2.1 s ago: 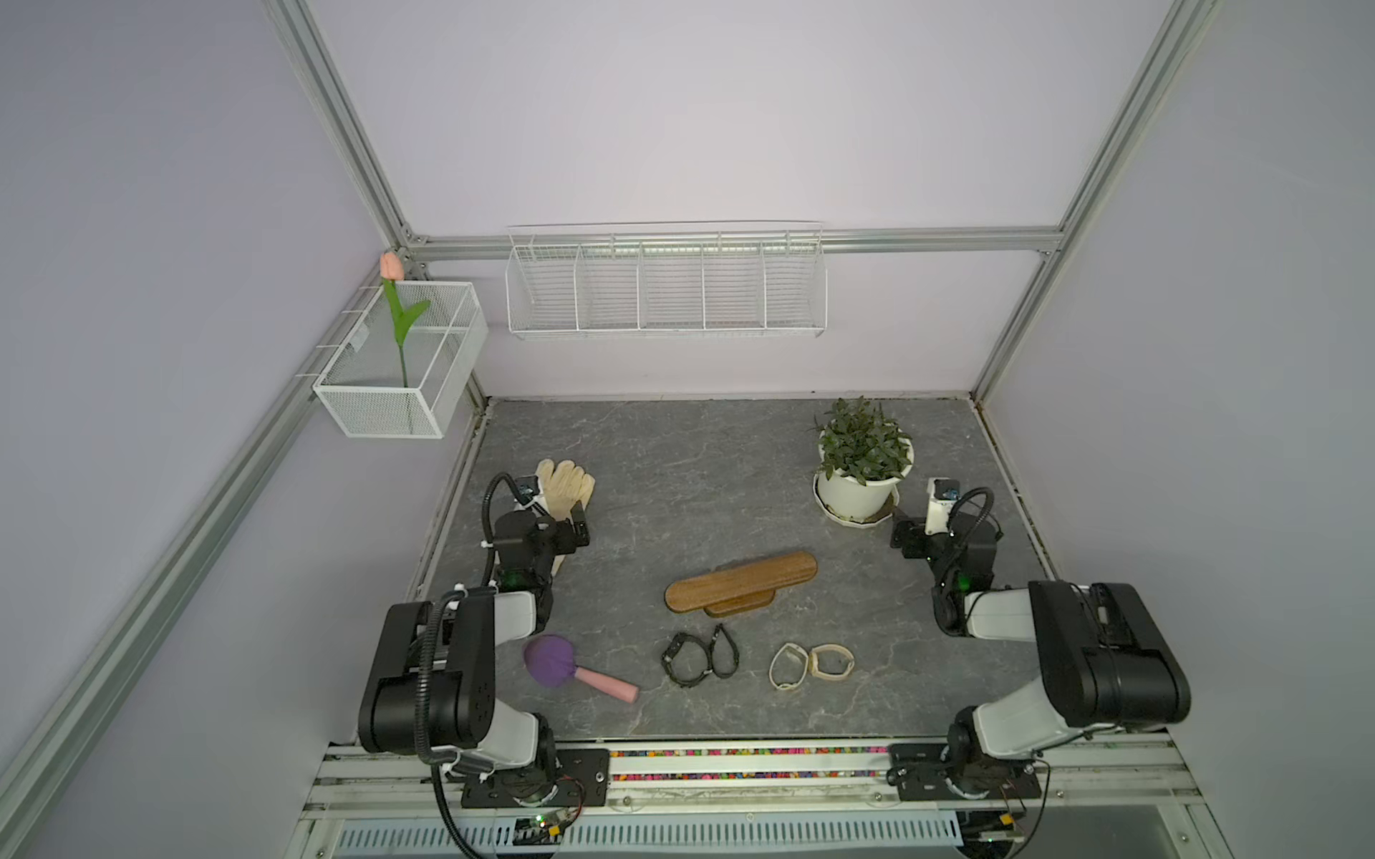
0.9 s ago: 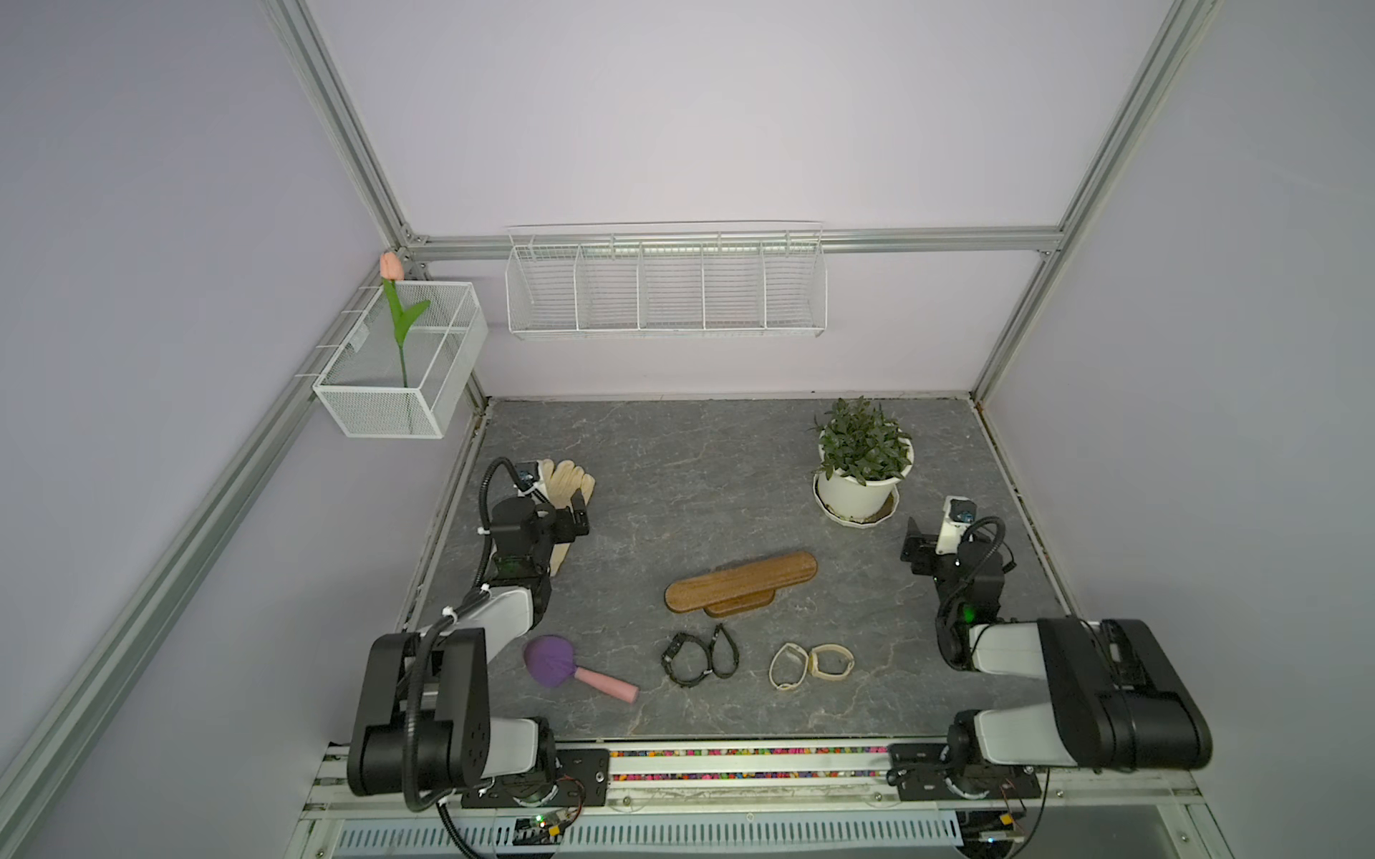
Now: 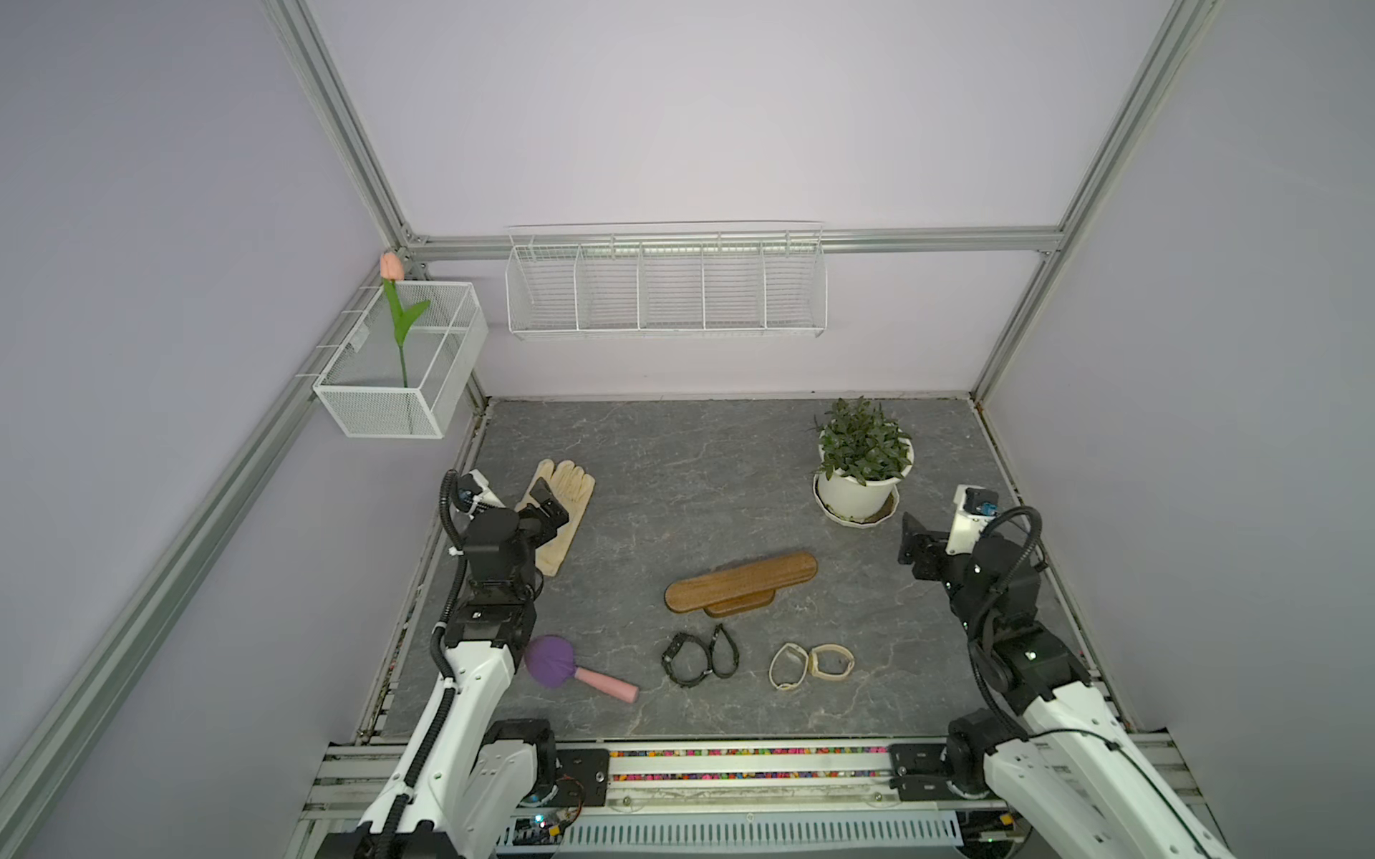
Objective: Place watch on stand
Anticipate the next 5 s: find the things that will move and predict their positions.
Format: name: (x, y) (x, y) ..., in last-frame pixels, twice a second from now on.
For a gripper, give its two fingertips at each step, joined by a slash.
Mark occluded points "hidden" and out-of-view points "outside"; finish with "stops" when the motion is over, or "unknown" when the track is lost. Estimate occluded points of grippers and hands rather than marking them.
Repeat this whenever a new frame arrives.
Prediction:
chunky black watch: (685, 659) (685, 659) (685, 659) hidden hidden hidden hidden hidden (692, 625) (711, 566) (711, 528)
robot's left gripper: (491, 513)/(542, 482) (496, 518)/(543, 481) (509, 510)/(551, 480) (516, 504)/(556, 477) (516, 504)/(556, 477) (517, 507)/(557, 480) (517, 508)/(557, 481) (514, 510)/(551, 484) (522, 500)/(557, 478) (579, 479)/(610, 461) (617, 474)/(630, 457)
robot's right gripper: (906, 515)/(959, 519) (832, 548)/(888, 533) (759, 606)/(797, 585) (693, 640)/(720, 622) (652, 685)/(680, 660) (660, 686)/(680, 668) (666, 679)/(670, 674) (679, 686)/(681, 684) (701, 645)/(701, 643) (717, 594)/(717, 592) (711, 530)/(711, 529)

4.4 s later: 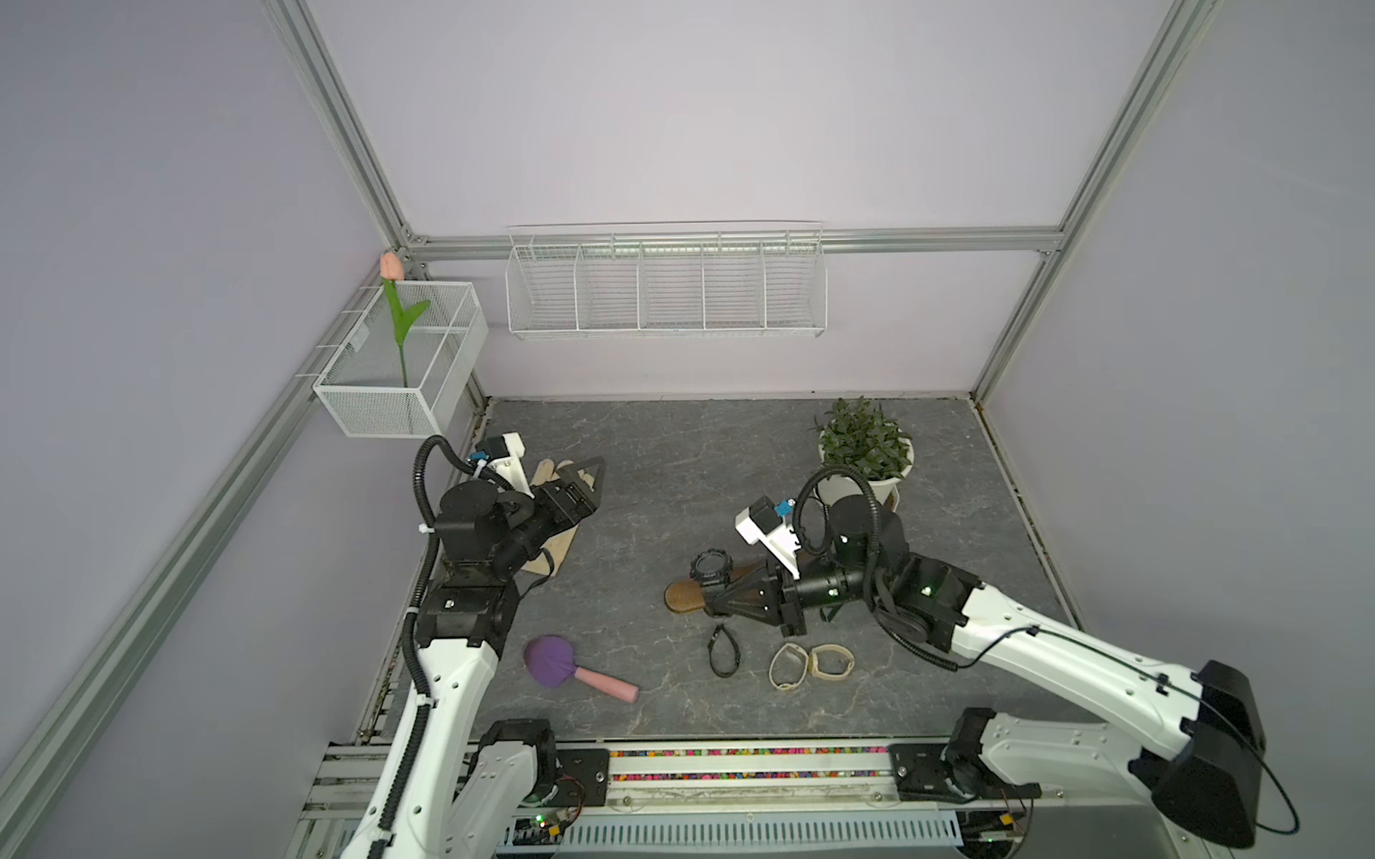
chunky black watch: (711, 573) (711, 535) (711, 497) (706, 488) (699, 486) (697, 484) (698, 481) (714, 479) (719, 498) (720, 505) (721, 509)
robot's left gripper: (566, 481)/(602, 461) (613, 472)/(627, 457) (669, 479)/(680, 467) (688, 485)/(700, 478) (698, 472)/(708, 463) (700, 462)/(703, 458) (706, 456)/(710, 453) (721, 453)/(725, 451) (737, 478)/(738, 477) stops
robot's right gripper: (715, 604)/(715, 602) (710, 542)/(710, 541) (702, 512)/(704, 511) (702, 497)/(704, 495) (683, 516)/(684, 514) (682, 510)/(684, 508) (667, 523)/(696, 491) (761, 523)/(782, 492) (761, 553)/(775, 510) (742, 509)/(754, 467) (733, 526)/(733, 486)

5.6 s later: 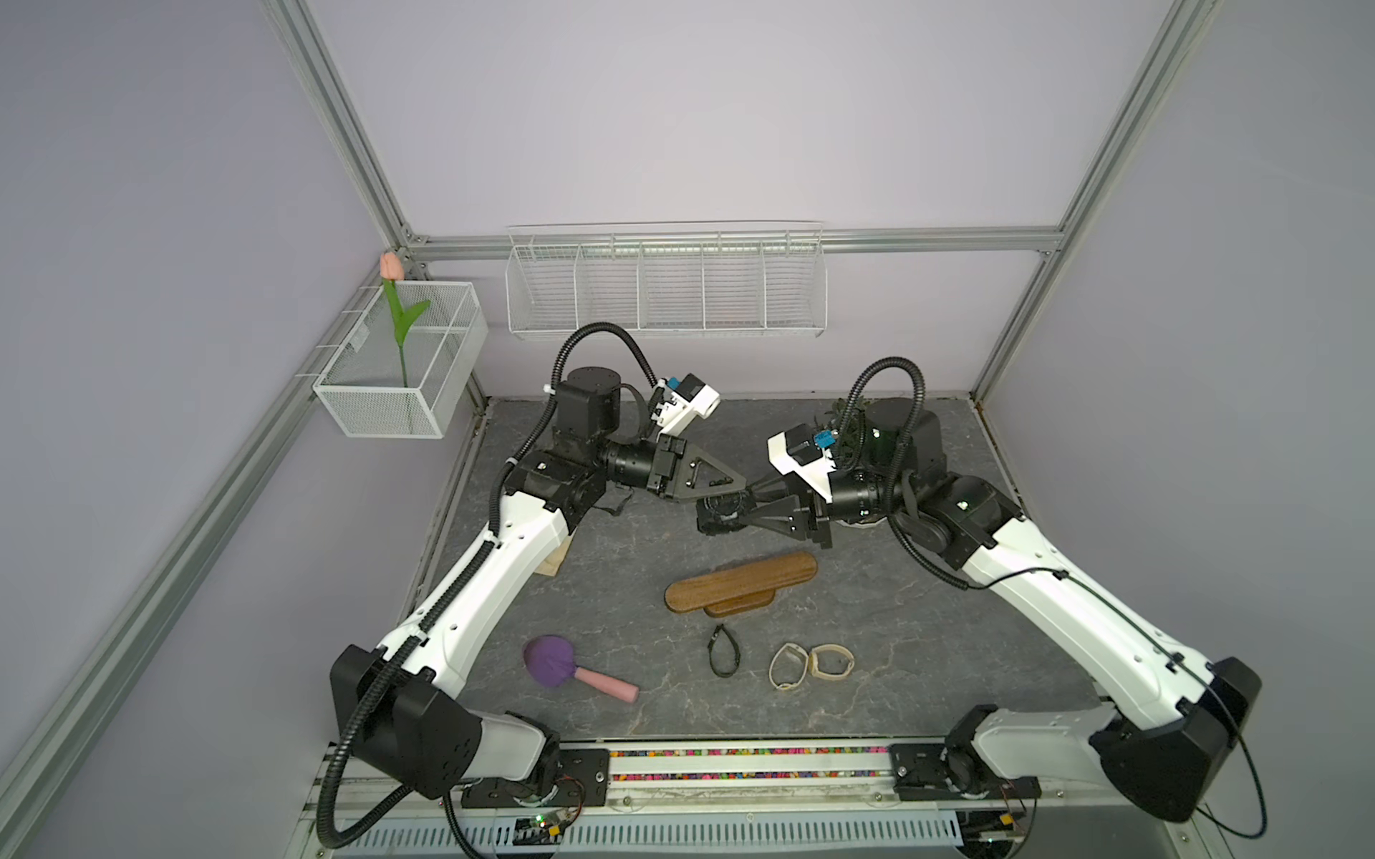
chunky black watch: (722, 513) (727, 512) (734, 475) (720, 455) (709, 448) (702, 442) (679, 452) (650, 505) (647, 564) (644, 581) (641, 585)
robot's left gripper: (744, 487)/(744, 485) (745, 470)/(748, 463) (704, 456)/(721, 439) (701, 472)/(713, 443) (706, 455)/(709, 437) (704, 447)/(705, 441) (669, 437)/(671, 431) (650, 507)/(654, 501) (645, 565)/(649, 560) (638, 578)/(643, 574) (639, 581)/(645, 577)
robot's right gripper: (739, 519)/(738, 500) (736, 528)/(737, 511) (738, 488)/(750, 473) (726, 457)/(741, 446) (708, 463)/(724, 453) (710, 462)/(725, 454) (702, 490)/(760, 449) (785, 500)/(819, 485) (791, 543)/(793, 542) (770, 606)/(772, 605) (744, 616)/(746, 615)

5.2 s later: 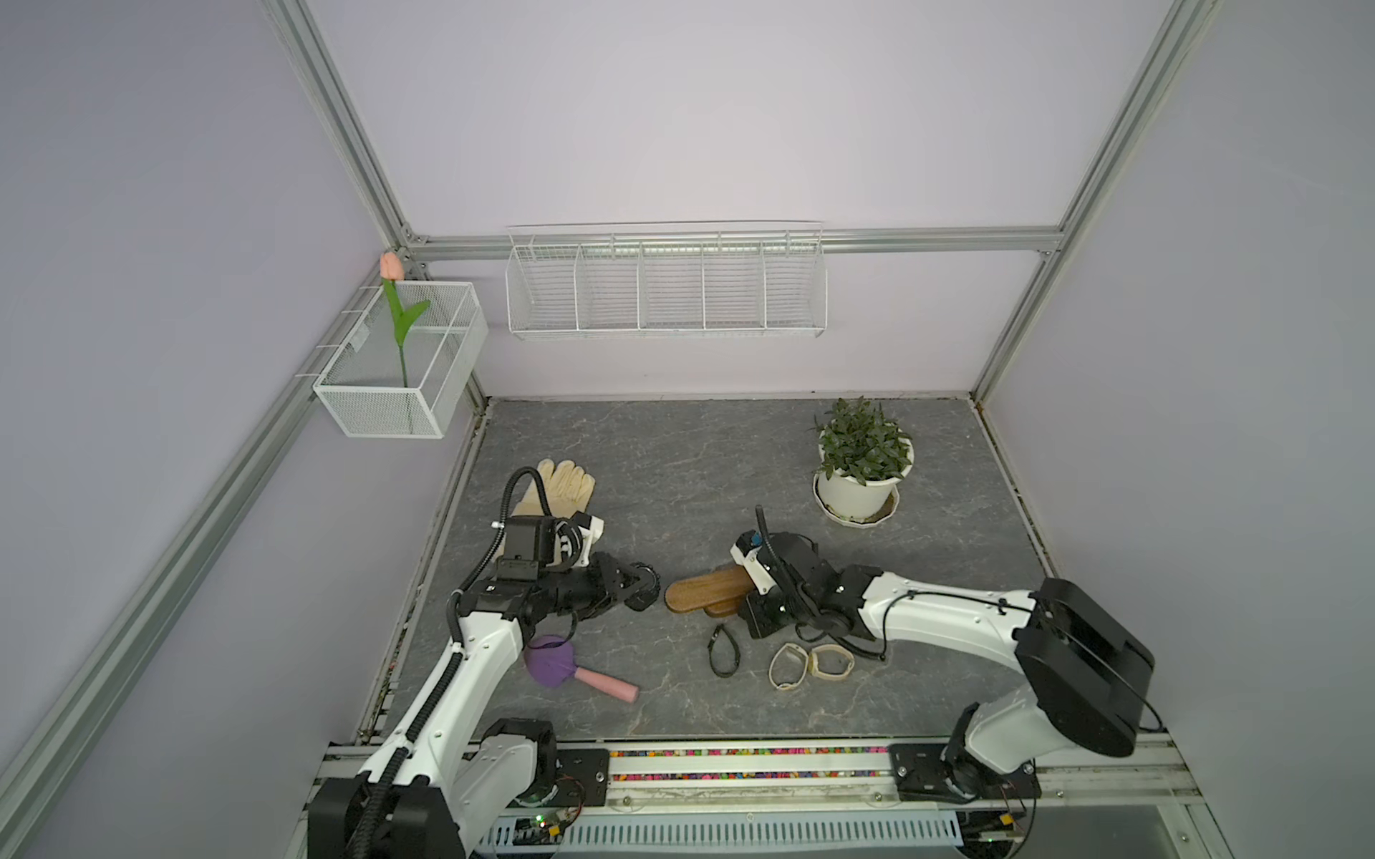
chunky black watch: (640, 586) (649, 589) (657, 591) (663, 589) (667, 581) (674, 577) (683, 571) (692, 565) (709, 565) (721, 564) (724, 565)
robot's left gripper: (641, 583)/(647, 579) (641, 571)/(647, 567) (643, 574)/(649, 570) (664, 584)/(670, 581) (668, 580)/(674, 576) (676, 573)/(682, 569) (692, 568)/(698, 564) (695, 564)/(700, 560) (710, 567)/(716, 563) (724, 563)/(729, 560) (727, 563)/(733, 559)
robot's right gripper: (737, 612)/(739, 611) (726, 591)/(727, 590) (742, 589)/(744, 588) (809, 545)/(811, 545) (810, 526)/(812, 525) (803, 520)/(805, 520) (799, 522)/(801, 521) (816, 521)/(818, 521) (811, 527)/(813, 527) stops

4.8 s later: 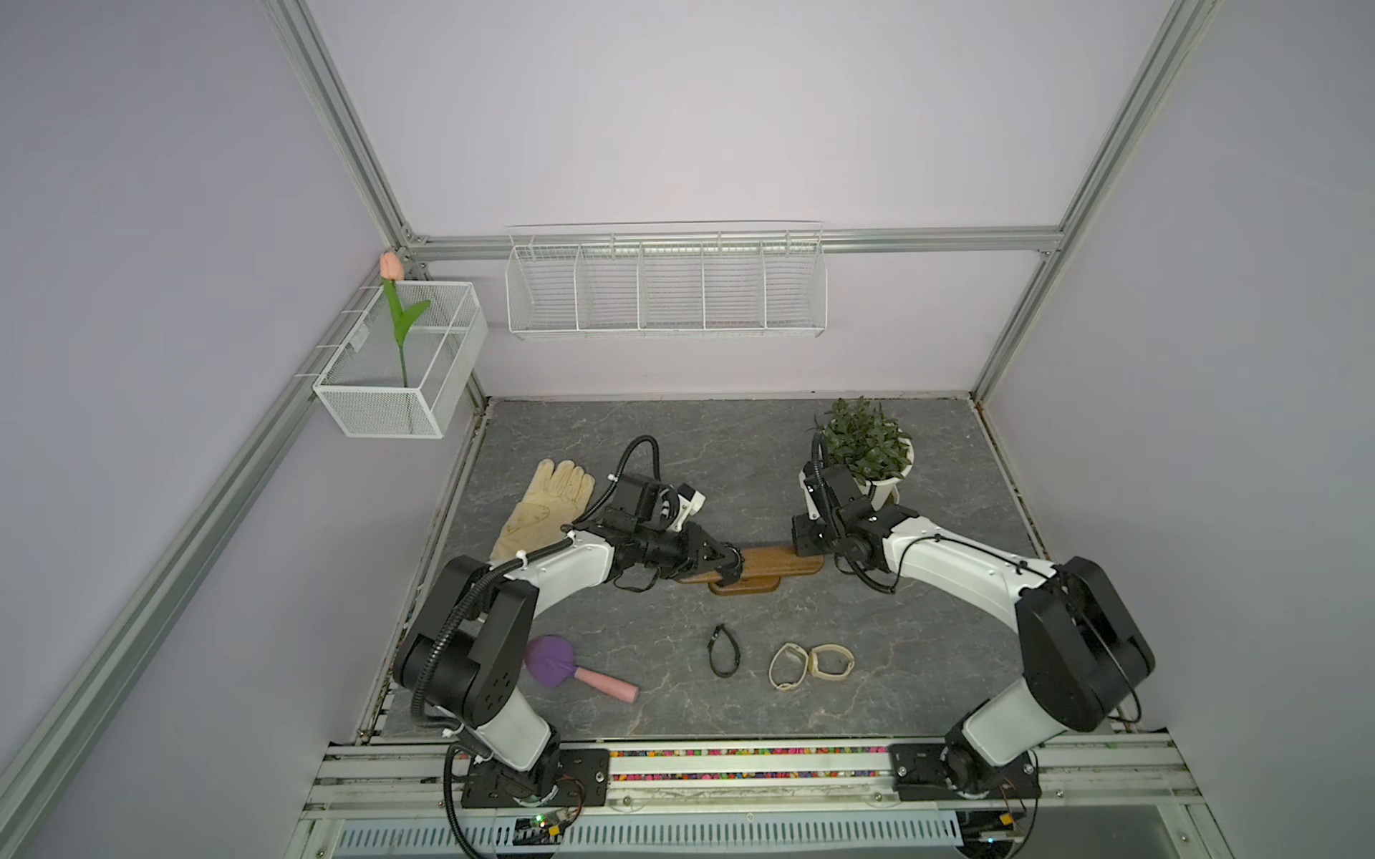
robot's left gripper: (727, 563)/(733, 560) (721, 561)/(749, 547) (714, 563)/(746, 548) (709, 552)/(739, 542) (701, 529)/(702, 529) (684, 511)/(685, 510) (645, 512)/(646, 512) (603, 511)/(609, 507) (596, 527)/(618, 514) stops
robot's right gripper: (801, 532)/(803, 531) (802, 532)/(803, 532) (805, 534)/(807, 534) (824, 534)/(826, 534) (846, 564)/(848, 563) (840, 600)/(842, 599) (774, 619)/(779, 616) (720, 626)/(735, 618) (698, 637)/(718, 626) stops

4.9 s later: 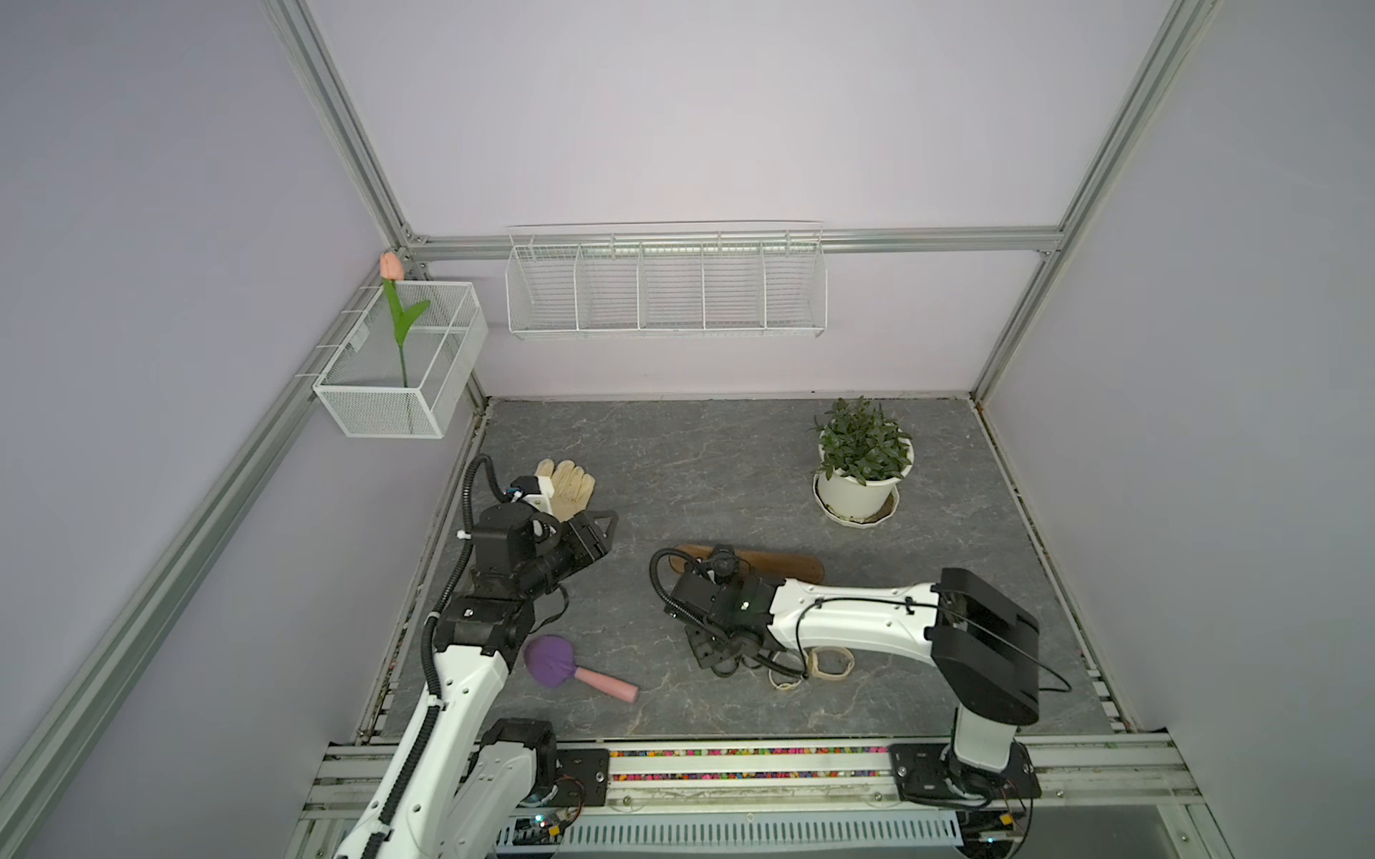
slim black watch: (722, 651) (722, 651) (715, 646) (716, 636) (760, 615) (813, 601) (838, 589) (833, 576) (825, 568) (818, 562) (815, 562)
robot's left gripper: (591, 530)/(615, 516) (591, 530)/(616, 516) (592, 531)/(617, 517) (591, 533)/(619, 516) (597, 528)/(623, 509) (610, 524)/(634, 506) (636, 521)/(659, 505) (652, 527)/(672, 512) (659, 532)/(678, 518) (671, 536)/(689, 523) (674, 537)/(690, 525)
robot's right gripper: (700, 643)/(723, 632) (700, 641)/(712, 635) (701, 641)/(704, 639) (708, 634)/(711, 632) (751, 614)/(754, 613) (810, 594)/(813, 594) (831, 582)/(834, 582) (825, 569)/(827, 569) (819, 560)/(821, 561) (810, 553)/(812, 554) (809, 555)/(811, 556)

